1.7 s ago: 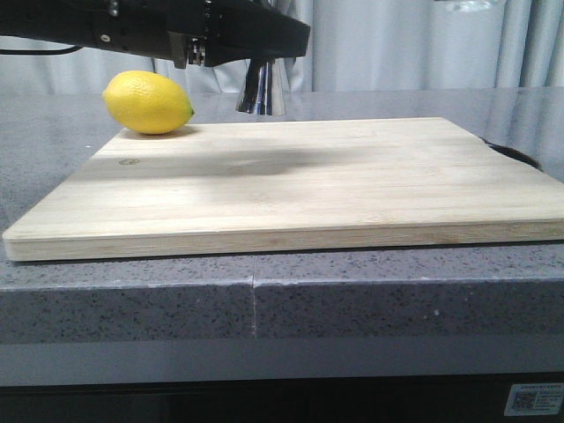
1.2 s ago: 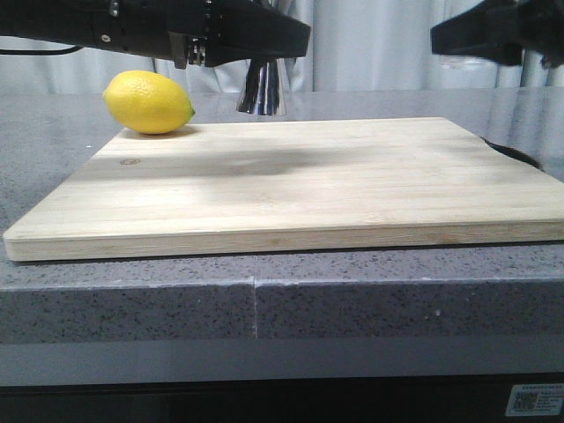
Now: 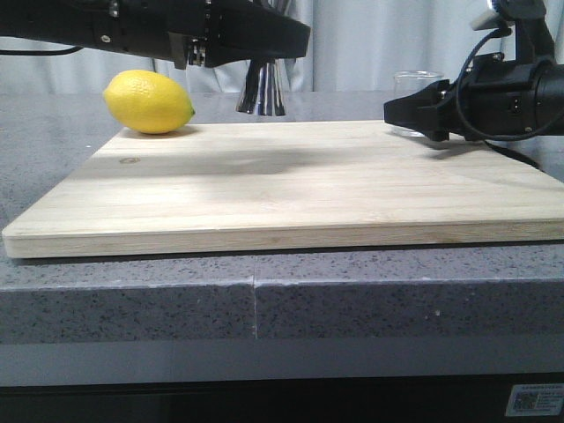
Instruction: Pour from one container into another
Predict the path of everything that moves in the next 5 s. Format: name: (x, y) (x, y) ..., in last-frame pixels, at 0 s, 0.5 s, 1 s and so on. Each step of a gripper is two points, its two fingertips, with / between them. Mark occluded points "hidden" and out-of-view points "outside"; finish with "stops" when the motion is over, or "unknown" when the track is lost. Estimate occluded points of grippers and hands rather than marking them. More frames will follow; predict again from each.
steel double-cone jigger: (264, 45) (264, 45) (264, 45) (264, 45) (264, 45) (264, 45) (264, 45) (264, 45) (264, 42) (245, 38) (228, 40)
robot's left gripper: (305, 40)/(309, 39) (305, 40)/(309, 39) (305, 40)/(309, 39) (305, 40)/(309, 39) (305, 40)/(309, 39) (305, 40)/(309, 39) (305, 40)/(309, 39) (305, 40)/(309, 39) (305, 37)/(308, 37) (266, 30)/(270, 30) (262, 48)/(266, 48)
robot's right gripper: (386, 111)/(407, 105) (385, 111)/(406, 104) (385, 111)/(406, 104) (388, 116)/(417, 106) (394, 98)/(427, 88) (392, 95)/(424, 88) (396, 69)/(429, 62) outside outside outside outside

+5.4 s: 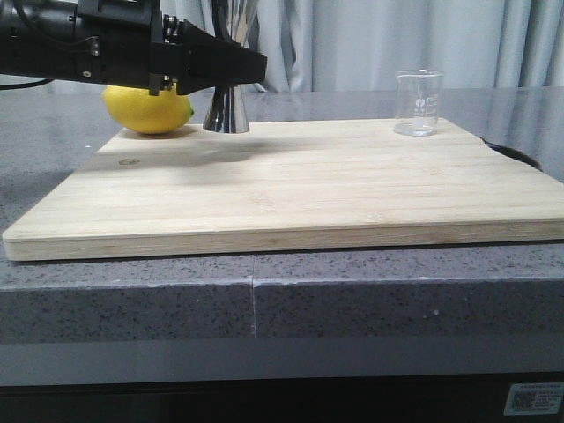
steel double-cone jigger: (230, 61) (230, 61) (230, 66) (229, 71) (230, 81) (230, 88) stops
robot's left gripper: (263, 67)/(266, 68) (263, 67)/(266, 67) (263, 68)/(266, 69) (261, 79)/(265, 80) (261, 81)/(265, 81) (262, 98)/(266, 99) (264, 100)/(267, 101) stops

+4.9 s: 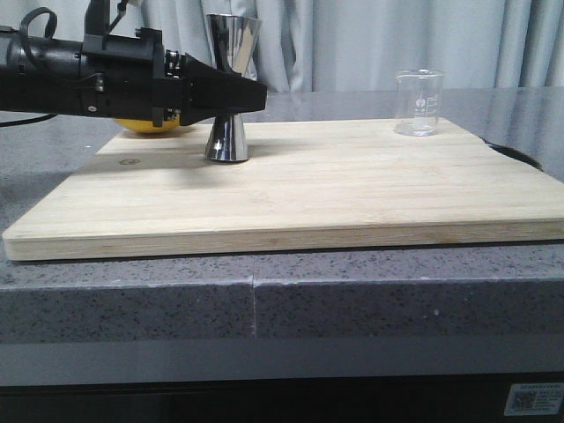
robot's left gripper: (265, 102)/(268, 103) (265, 102)/(269, 103) (265, 102)/(269, 103) (265, 107)/(269, 108) (262, 120)/(268, 122) (260, 120)/(270, 123) (259, 120)/(271, 123) (246, 122)/(258, 122) (244, 100)/(256, 100) (243, 86)/(253, 86) (216, 82)/(225, 79)

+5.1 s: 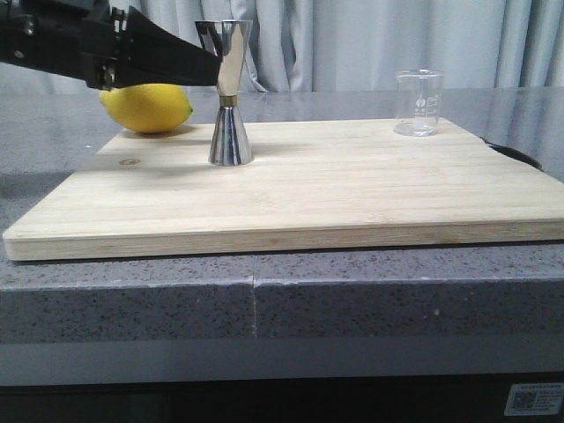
robot's left gripper: (210, 74)/(219, 72) (181, 60)/(186, 56) outside outside outside outside outside outside stops

